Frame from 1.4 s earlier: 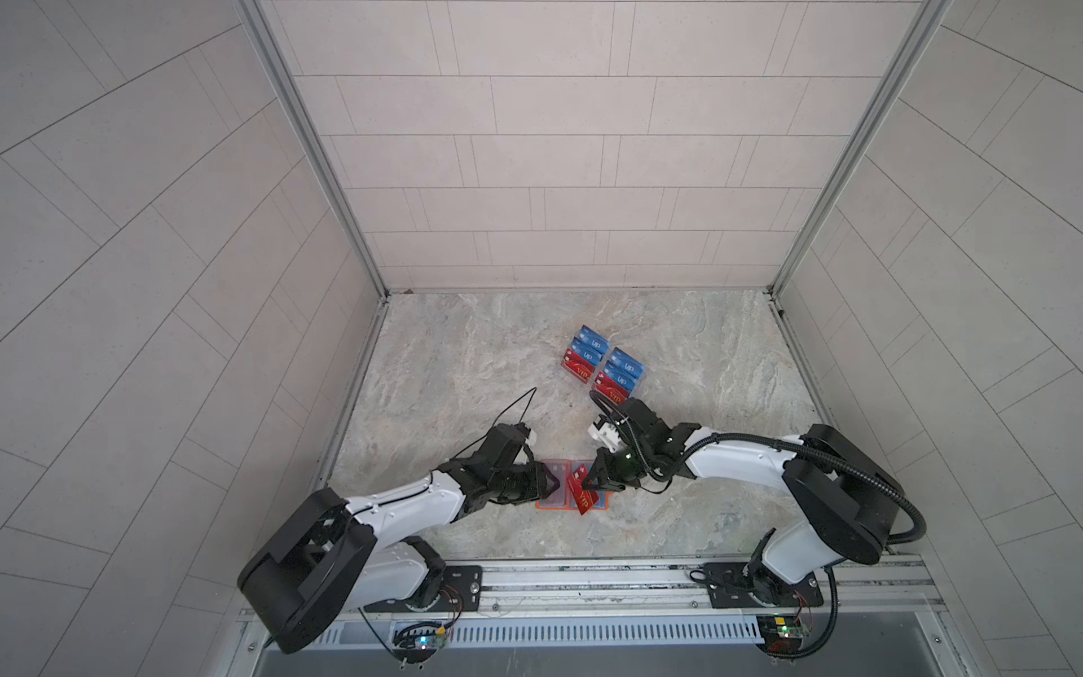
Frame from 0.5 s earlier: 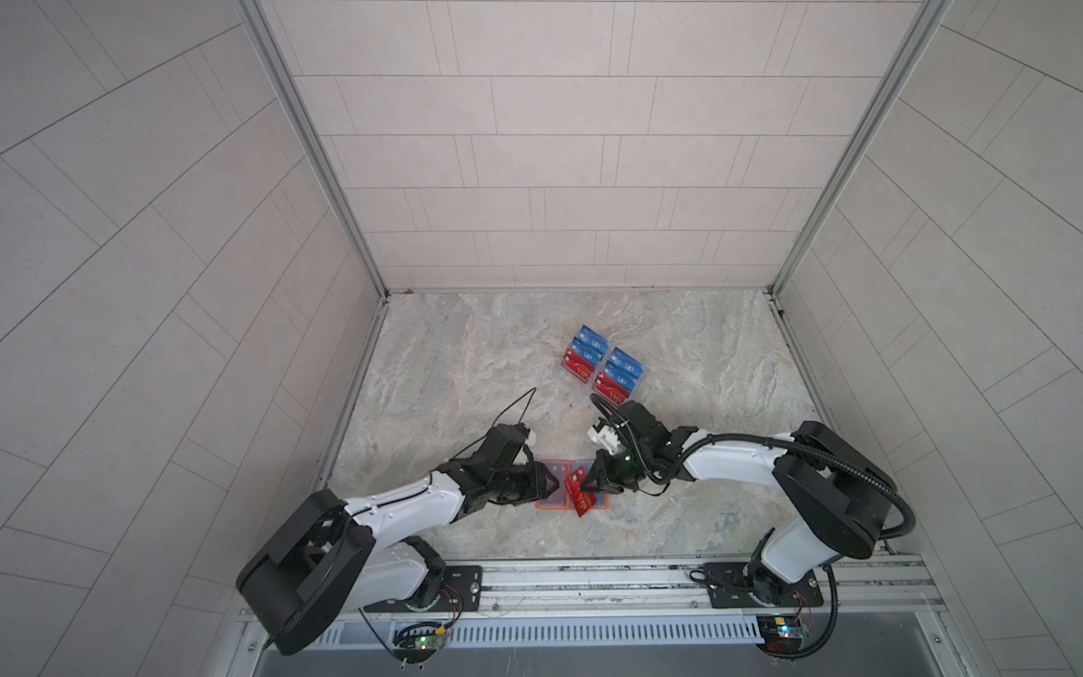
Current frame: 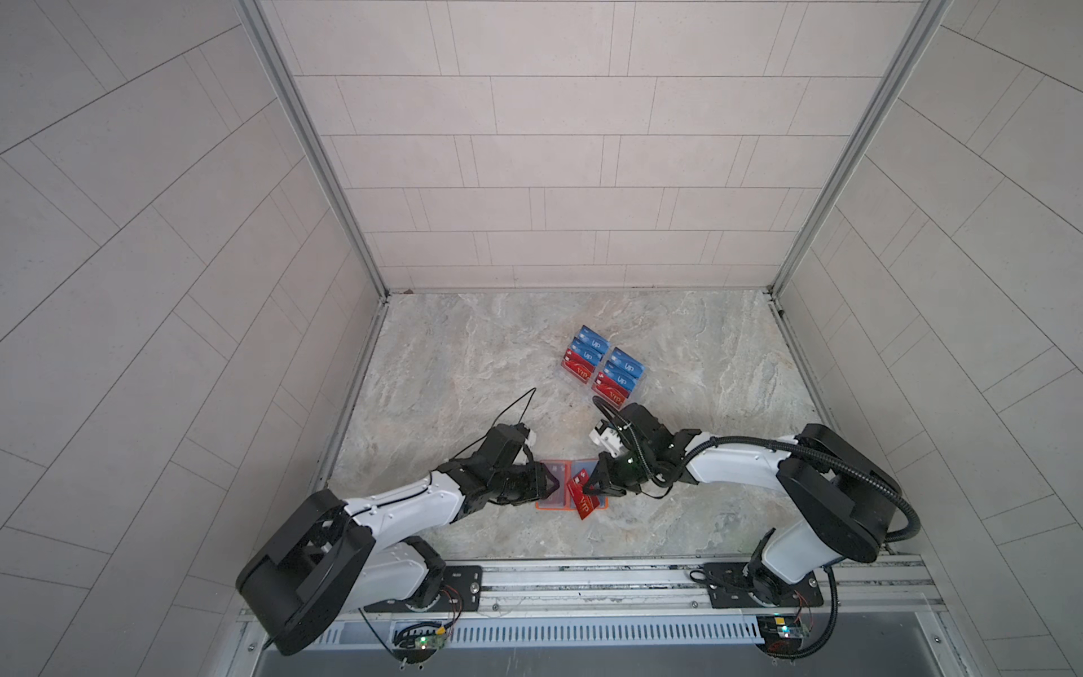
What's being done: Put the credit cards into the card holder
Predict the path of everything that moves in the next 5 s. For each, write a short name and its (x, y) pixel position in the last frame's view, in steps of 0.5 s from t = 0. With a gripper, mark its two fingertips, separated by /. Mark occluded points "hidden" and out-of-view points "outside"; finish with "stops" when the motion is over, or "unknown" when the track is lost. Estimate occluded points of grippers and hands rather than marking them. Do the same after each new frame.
right gripper: (582, 489)/(585, 493) (579, 484)/(582, 488) (576, 479)/(579, 483) (572, 476)/(576, 481) (570, 476)/(573, 481) (567, 476)/(570, 481) (567, 477)/(572, 486) (570, 480)/(578, 494) (560, 486)/(572, 498) stops

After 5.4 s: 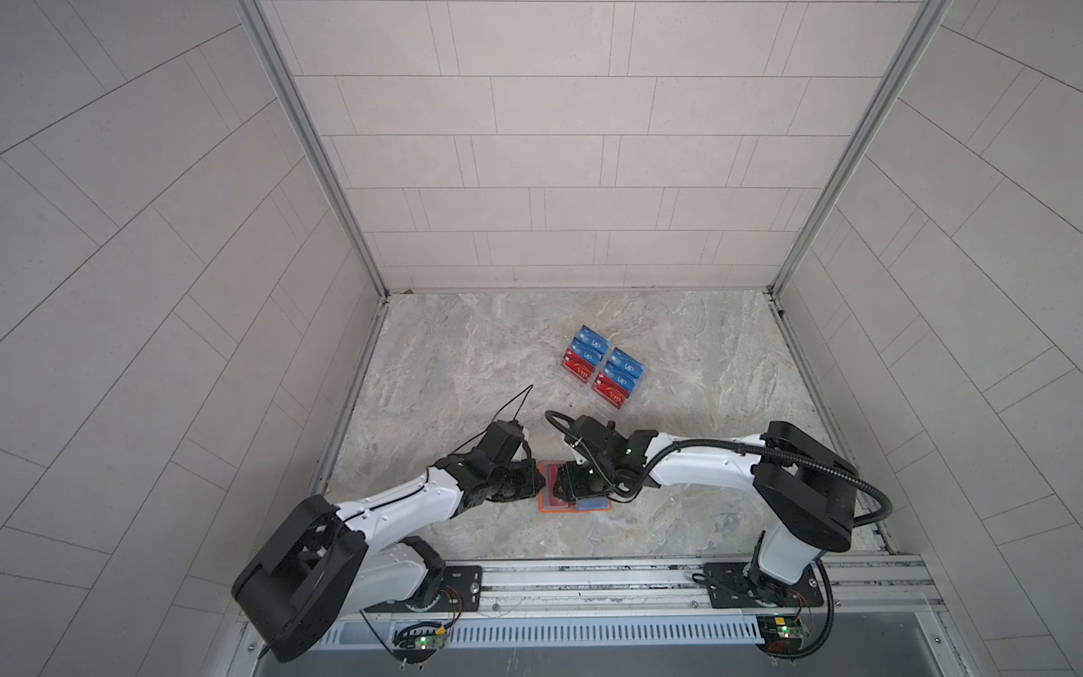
left gripper: (545, 481)/(543, 486) (548, 484)/(547, 489) (550, 481)/(548, 486) (565, 475)/(561, 486) (581, 473)/(571, 485) (591, 473)/(576, 485) (592, 474)/(574, 487) (593, 476)/(572, 490) (595, 479)/(573, 492) (597, 479)/(576, 490) (592, 482)/(582, 488)
right gripper: (553, 489)/(567, 499) (550, 491)/(562, 499) (565, 484)/(574, 496) (591, 471)/(598, 480) (598, 474)/(604, 481) stops

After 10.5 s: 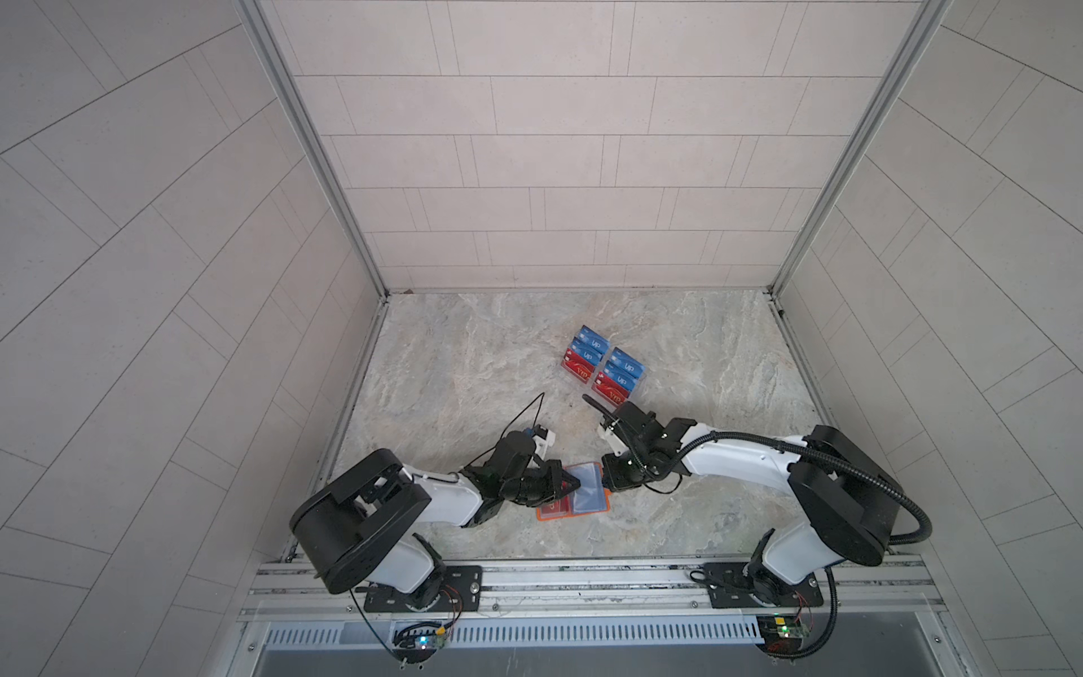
left gripper: (580, 482)/(577, 487) (582, 486)/(579, 489) (582, 486)/(579, 489) (588, 480)/(571, 492) (564, 470)/(553, 488) (531, 477)/(525, 493) (541, 482)/(536, 491) (547, 479)/(541, 487) (562, 464)/(553, 479) (559, 471)/(553, 485) (556, 479)/(552, 490)
right gripper: (604, 482)/(611, 489) (597, 481)/(604, 487) (596, 482)/(602, 491) (593, 485)/(599, 492) (576, 487)/(587, 494) (560, 494)/(574, 501) (555, 489)/(569, 496) (562, 469)/(575, 479) (594, 379)/(604, 389) stops

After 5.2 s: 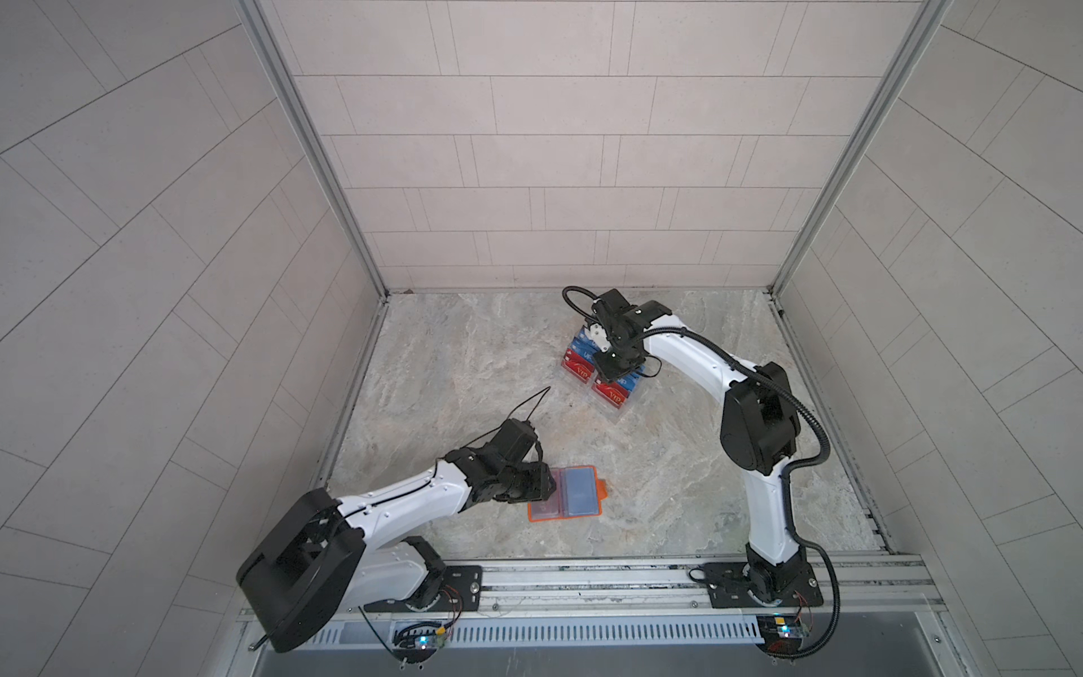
red credit card: (611, 391) (610, 391) (609, 391) (611, 389) (608, 383) (596, 430) (583, 480) (576, 486) (570, 493) stops
right gripper: (599, 374)/(607, 381) (599, 376)/(607, 383) (599, 379)/(607, 385) (604, 384)/(607, 388) (605, 376)/(609, 379) (596, 423)/(599, 427) (584, 473)/(588, 477) (578, 479)/(582, 482) (572, 484)/(577, 487) stops

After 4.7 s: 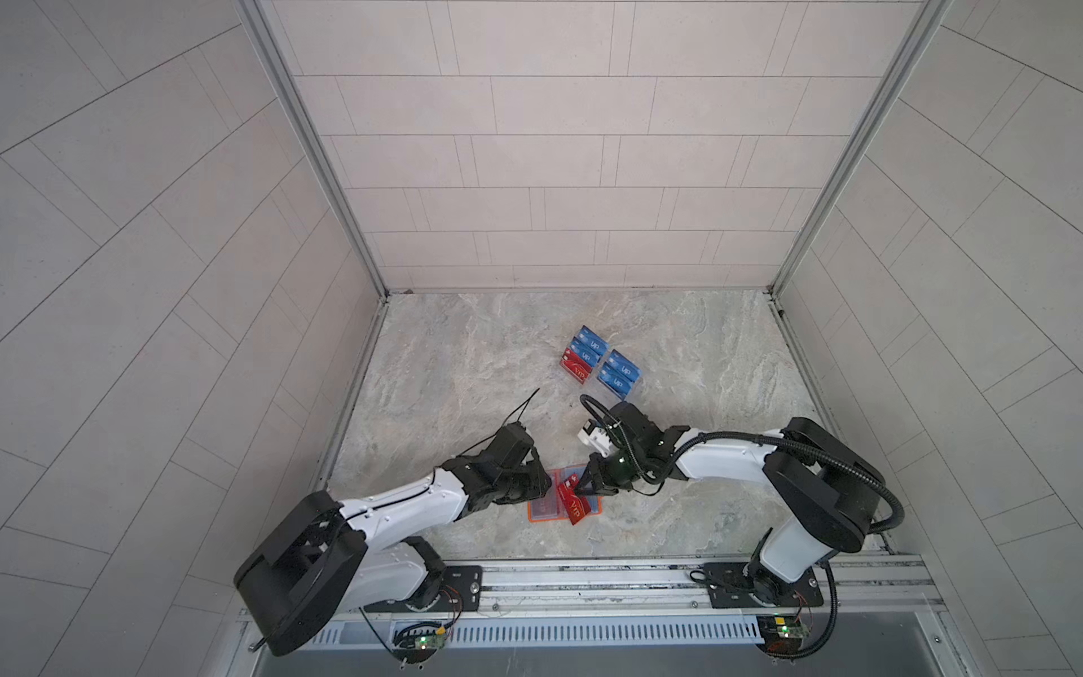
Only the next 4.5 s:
red credit card: (572, 499) (567, 496) (563, 490) (558, 487) (555, 489) (553, 490) (550, 491) (546, 492) stops
right gripper: (574, 491)/(579, 494) (569, 487)/(574, 491) (564, 483)/(569, 486) (558, 481)/(563, 484) (554, 483)/(563, 489) (550, 492)/(562, 500) (546, 496)/(558, 505) (542, 496)/(554, 505) stops

